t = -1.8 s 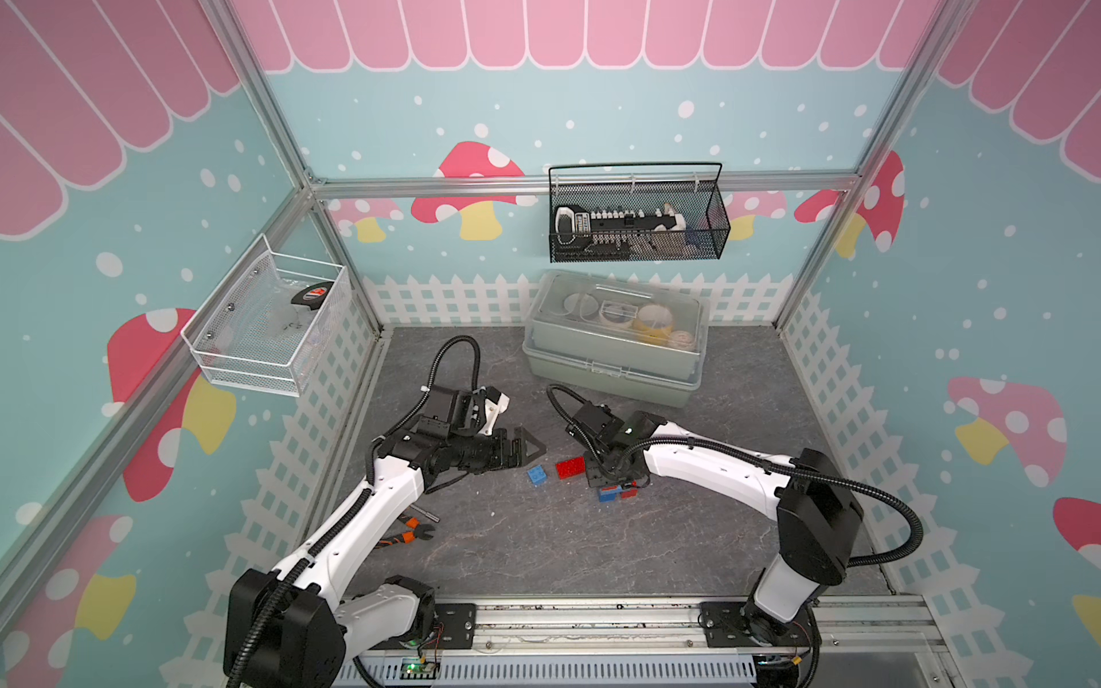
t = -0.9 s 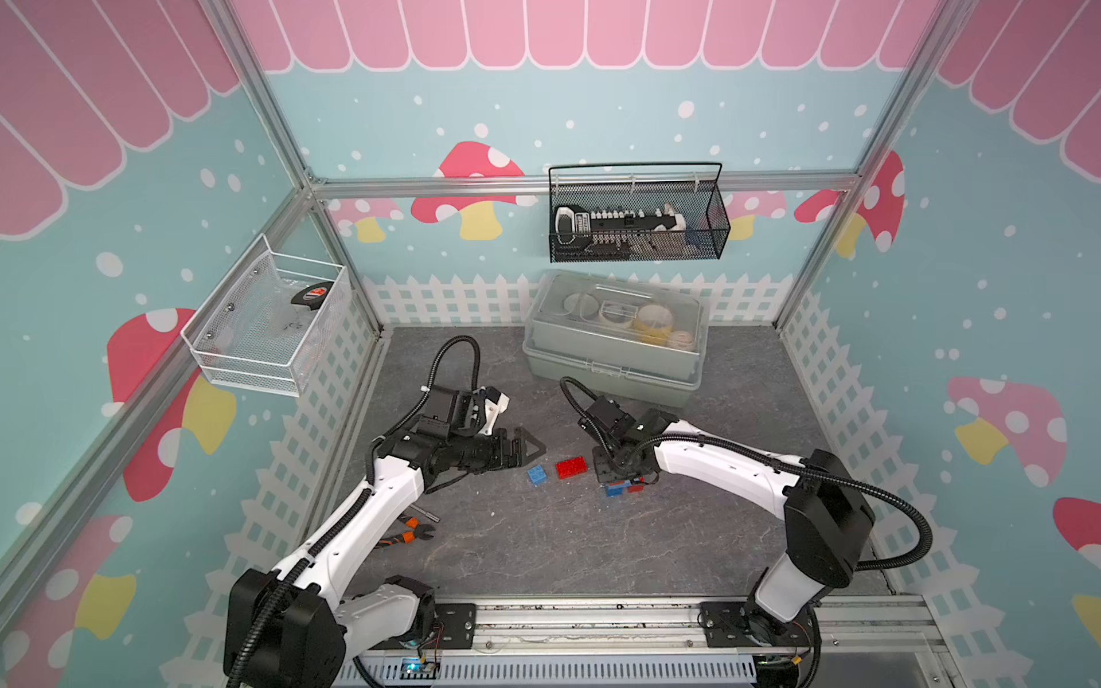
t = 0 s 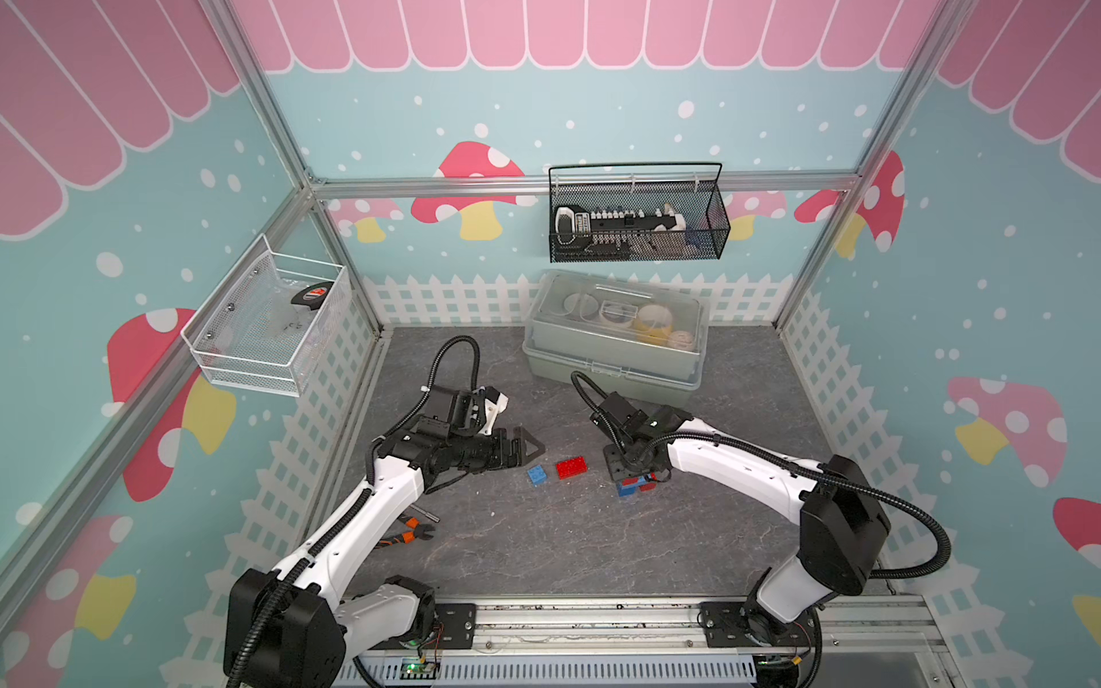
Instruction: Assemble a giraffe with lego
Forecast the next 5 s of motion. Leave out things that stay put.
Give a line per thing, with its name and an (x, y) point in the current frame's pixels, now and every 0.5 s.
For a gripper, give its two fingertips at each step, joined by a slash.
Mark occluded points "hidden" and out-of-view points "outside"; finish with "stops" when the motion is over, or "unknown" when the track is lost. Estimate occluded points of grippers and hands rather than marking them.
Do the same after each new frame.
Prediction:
robot's right gripper: (614, 467)/(639, 461) (579, 446)/(615, 436) (558, 464)/(589, 454) (555, 468)/(585, 458) (555, 469)/(580, 460) (560, 467)/(582, 459) (576, 448)/(601, 440) (602, 459)/(628, 452) (607, 467)/(632, 461) stops

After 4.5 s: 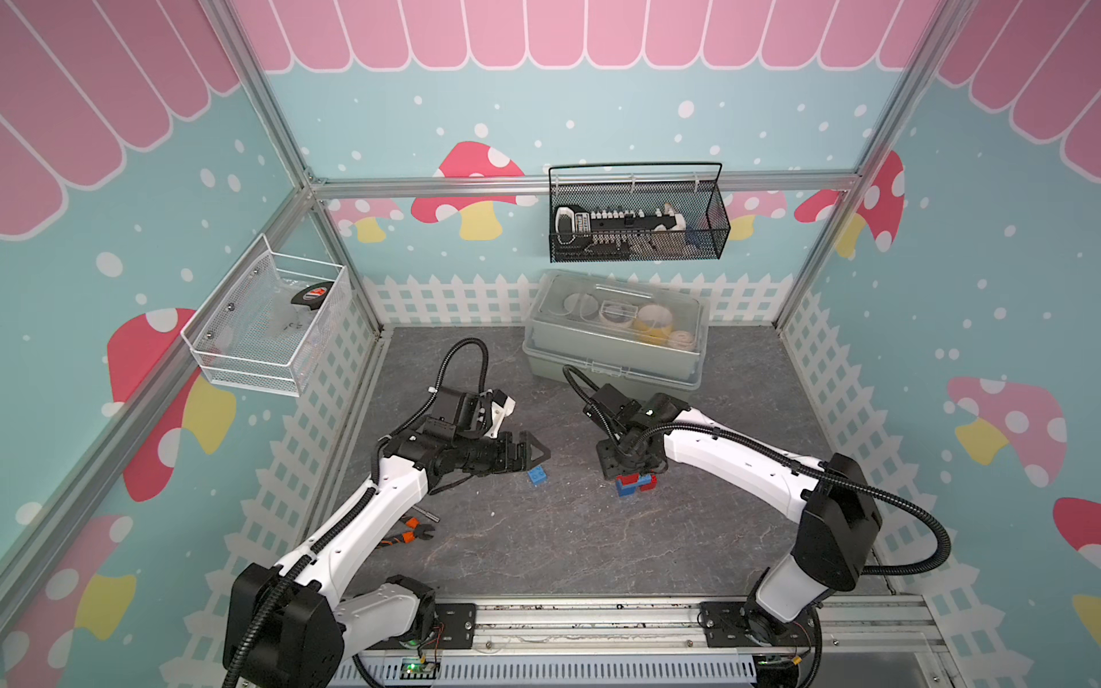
robot's right gripper: (607, 467)/(632, 461) (607, 465)/(632, 460) (608, 464)/(634, 460) (609, 466)/(634, 462) (606, 464)/(632, 460) (606, 465)/(631, 461) (606, 466)/(631, 462) (606, 465)/(631, 461) (605, 465)/(630, 460) (595, 453)/(627, 446) (580, 441)/(612, 433)

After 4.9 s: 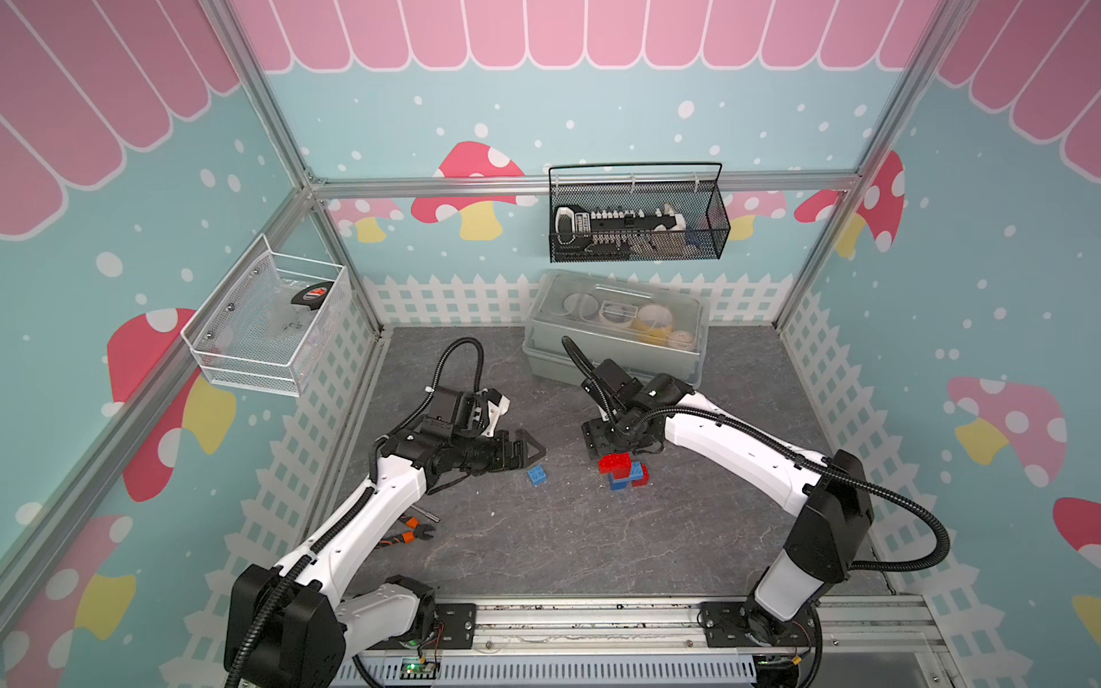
robot's left gripper: (510, 459)/(544, 452) (482, 448)/(516, 434) (462, 445)/(496, 426) (461, 446)/(495, 426) (461, 446)/(495, 427) (461, 446)/(495, 427) (461, 446)/(495, 427) (480, 451)/(515, 436) (502, 461)/(538, 452) stops
robot's right gripper: (589, 447)/(622, 440) (540, 451)/(569, 438) (524, 467)/(547, 454) (526, 474)/(543, 463) (528, 476)/(543, 468) (530, 478)/(542, 471) (536, 475)/(546, 469) (547, 445)/(558, 440) (589, 437)/(601, 433) (617, 449)/(628, 446) (614, 453)/(626, 451)

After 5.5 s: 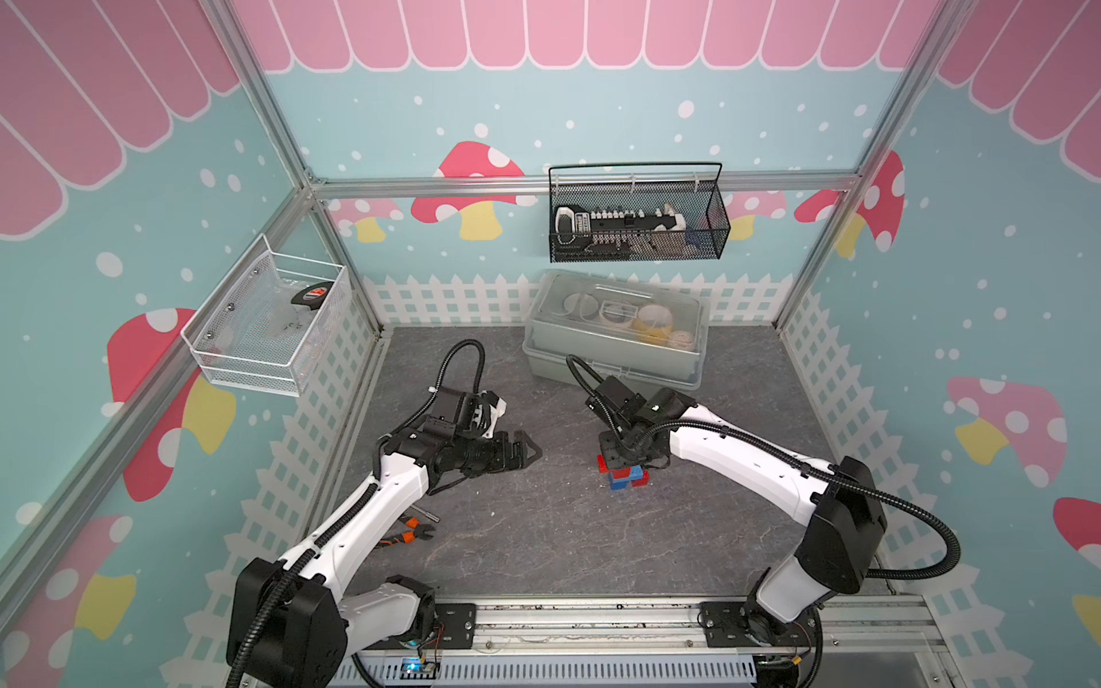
robot's right gripper: (615, 455)/(626, 453) (615, 455)/(627, 453) (616, 456)/(627, 454) (615, 455)/(627, 453) (617, 458)/(628, 456) (617, 458)/(628, 456) (614, 457)/(630, 454) (614, 455)/(636, 451) (616, 447)/(649, 439) (625, 477)/(657, 467) (625, 491)/(654, 479)

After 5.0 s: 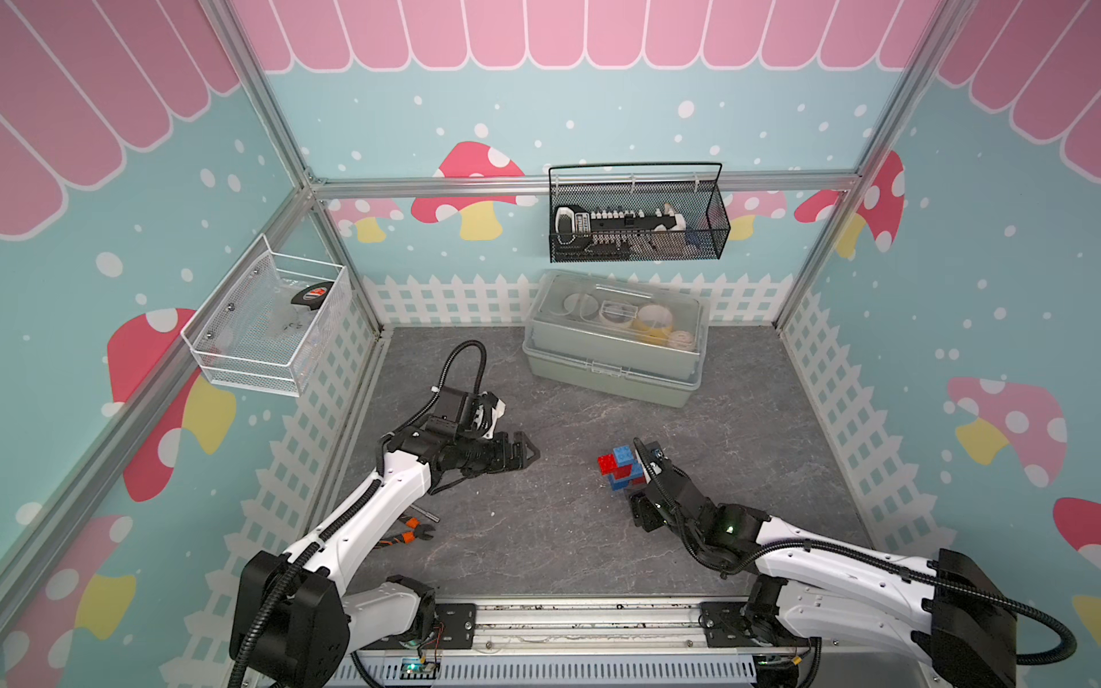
red and blue lego assembly: (628, 475) (628, 475) (628, 475) (626, 473) (628, 472) (628, 471) (626, 470) (628, 463) (635, 476) (643, 491) (649, 503)
small light blue lego brick: (623, 454) (623, 454) (623, 454) (623, 451) (624, 451) (623, 449) (621, 447) (621, 432) hidden hidden hidden
robot's right gripper: (625, 491)/(654, 479) (618, 489)/(642, 478) (611, 482)/(635, 472) (614, 471)/(638, 463) (614, 471)/(633, 463) (614, 470)/(629, 463) (613, 469)/(628, 462) (617, 458)/(632, 452) (621, 467)/(637, 462) (626, 475)/(642, 472) (632, 492)/(648, 491)

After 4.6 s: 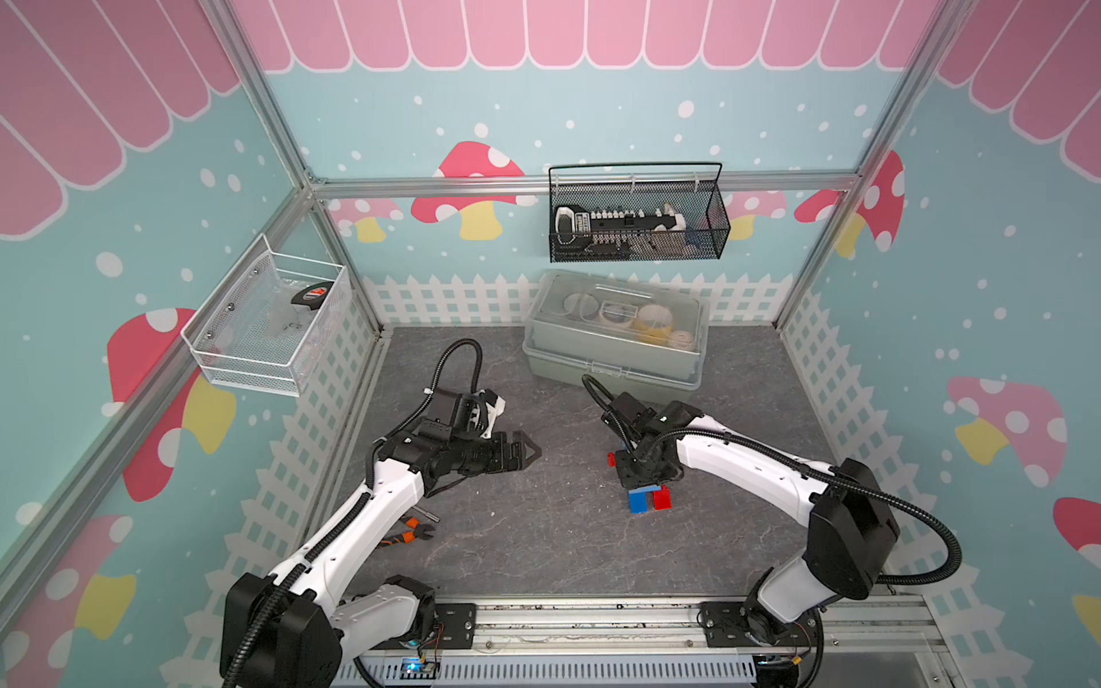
robot's left gripper: (504, 459)/(540, 453) (506, 460)/(541, 455) (506, 461)/(542, 455) (507, 460)/(543, 455) (507, 460)/(543, 455) (507, 460)/(543, 455) (506, 460)/(542, 455) (497, 453)/(536, 449) (462, 437)/(504, 433) (424, 422)/(468, 415) (418, 408)/(461, 403)
robot's right gripper: (628, 480)/(644, 477) (631, 493)/(647, 492) (623, 486)/(638, 485) (624, 486)/(639, 484) (624, 486)/(639, 484) (617, 480)/(639, 477) (614, 466)/(640, 464) (607, 455)/(640, 447) (628, 464)/(663, 452) (665, 463)/(704, 447) (709, 435)/(757, 431)

